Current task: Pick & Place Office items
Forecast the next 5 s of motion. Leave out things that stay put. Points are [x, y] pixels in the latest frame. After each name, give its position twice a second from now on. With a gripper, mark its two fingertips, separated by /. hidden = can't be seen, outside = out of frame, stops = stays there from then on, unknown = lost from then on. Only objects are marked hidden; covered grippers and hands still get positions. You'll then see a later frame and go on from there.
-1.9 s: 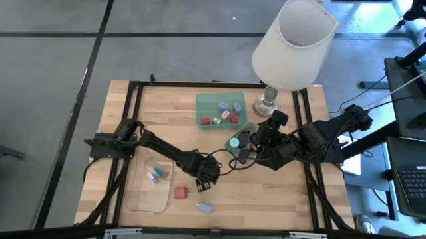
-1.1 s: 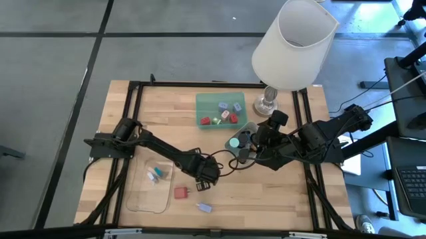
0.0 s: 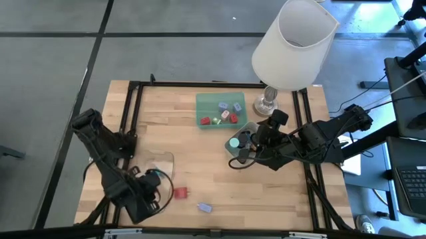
lavender charger plug: [204, 207] [204, 207] [204, 207] [204, 207] [204, 207] [204, 207] [204, 207] [204, 207] [205, 207] [206, 208] [210, 186]
robot's left gripper: [150, 188]/[153, 194] [152, 190]/[156, 195] [155, 190]/[158, 195] [154, 190]/[159, 197] [154, 188]/[158, 195] [182, 175]/[183, 184] [207, 184]/[206, 196] [210, 200]/[206, 212] [209, 201]/[206, 213] [206, 200]/[202, 215] [208, 199]/[205, 211]
robot's right gripper: [251, 139]/[258, 124] [251, 138]/[258, 122] [251, 137]/[258, 121] [251, 137]/[258, 121] [251, 138]/[258, 122] [250, 137]/[258, 122] [250, 139]/[258, 124] [251, 157]/[255, 141] [249, 161]/[253, 145] stops

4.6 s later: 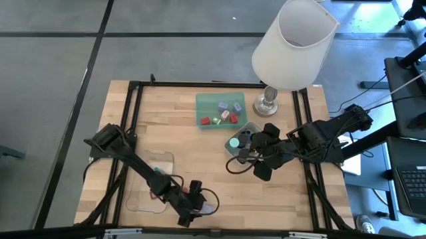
lavender charger plug: [206, 208] [211, 180] [215, 152] [218, 135] hidden hidden hidden hidden [210, 109] stops
robot's left gripper: [206, 201]/[202, 216] [207, 200]/[205, 209] [219, 181]/[219, 187] [219, 116]/[222, 121] [210, 103]/[214, 106] [209, 105]/[212, 108] [208, 106]/[213, 110] [212, 102]/[217, 107] [220, 152]/[221, 161] [209, 187]/[209, 198] [202, 187]/[202, 201]

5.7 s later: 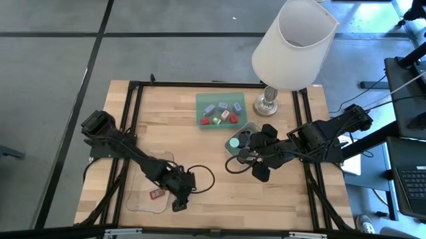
robot's left gripper: [187, 187]/[188, 201] [185, 188]/[185, 201] [186, 186]/[183, 200] [183, 186]/[180, 200] [183, 188]/[181, 197] [203, 181]/[201, 191] [205, 124]/[206, 133] [207, 100]/[212, 107] [203, 95]/[209, 101] [202, 98]/[208, 103] [202, 98]/[209, 104]

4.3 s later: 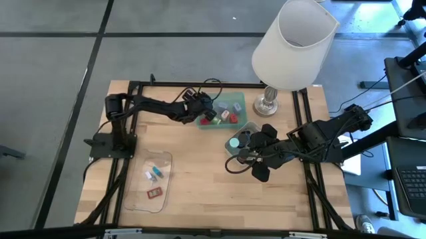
robot's left gripper: [202, 97]/[209, 102] [202, 98]/[209, 104] [205, 97]/[213, 104] [203, 98]/[209, 107] [185, 96]/[190, 107] [174, 102]/[178, 112] [176, 116]/[177, 125] [173, 119]/[172, 128] stops
robot's right gripper: [244, 162]/[248, 146] [244, 162]/[248, 146] [244, 162]/[248, 146] [243, 162]/[247, 147] [242, 162]/[247, 147] [241, 160]/[244, 143] [237, 173]/[237, 157] [243, 163]/[243, 148] [257, 159]/[254, 145] [264, 154]/[261, 141] [272, 153]/[268, 139]

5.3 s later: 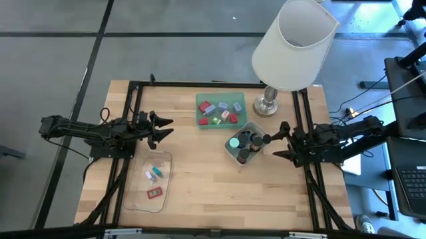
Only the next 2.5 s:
robot's left gripper: [173, 121]/[174, 129] [173, 120]/[174, 128] [162, 104]/[168, 109] stops
robot's right gripper: [273, 153]/[268, 140] [269, 153]/[265, 140] [266, 133]/[269, 121] [270, 121]/[277, 112] stops

